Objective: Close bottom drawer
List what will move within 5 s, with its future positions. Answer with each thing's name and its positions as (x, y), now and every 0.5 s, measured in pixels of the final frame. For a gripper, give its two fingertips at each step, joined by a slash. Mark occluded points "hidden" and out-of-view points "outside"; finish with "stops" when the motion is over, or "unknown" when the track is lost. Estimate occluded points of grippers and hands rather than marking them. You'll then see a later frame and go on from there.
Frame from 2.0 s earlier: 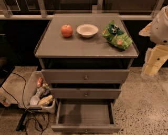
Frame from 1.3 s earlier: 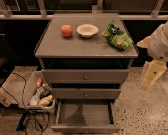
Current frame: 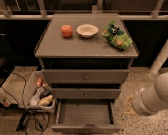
robot gripper: (124, 105)/(124, 112) (124, 106)/(123, 112) (122, 107)/(122, 113) (119, 110)/(119, 114) (117, 111)/(117, 114) (116, 111)/(116, 114) (116, 110)/(116, 113) (111, 115)/(111, 117) (106, 122)/(106, 124) (105, 125)/(105, 127) (104, 128)/(104, 130)

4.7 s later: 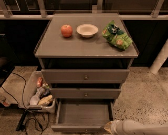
grey wooden drawer: (86, 115) (86, 115) (86, 115) (86, 115) (86, 115) (86, 115) (86, 113) (86, 112) (86, 112) (86, 110) (86, 109)
robot gripper: (104, 127)/(104, 128) (104, 129)/(104, 131) (103, 131)/(103, 133) (103, 132)/(103, 133) (103, 132)/(103, 134) (103, 130)/(102, 134) (104, 126)/(101, 134) (102, 126)/(99, 134) (93, 128)/(94, 130) (92, 126)/(92, 127) (92, 122)/(92, 124)

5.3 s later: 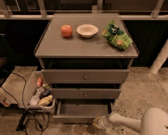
grey wooden drawer: (86, 109) (86, 107) (86, 105) (86, 105) (86, 103) (86, 101) stops
robot gripper: (93, 121)/(93, 124) (94, 118)/(91, 132) (95, 115)/(91, 133) (94, 117)/(92, 128) (97, 110)/(94, 124) (99, 107)/(95, 125) (99, 109)/(94, 124) (97, 111)/(95, 118) (96, 107)/(97, 109) (96, 107)/(96, 109) (97, 106)/(95, 111)

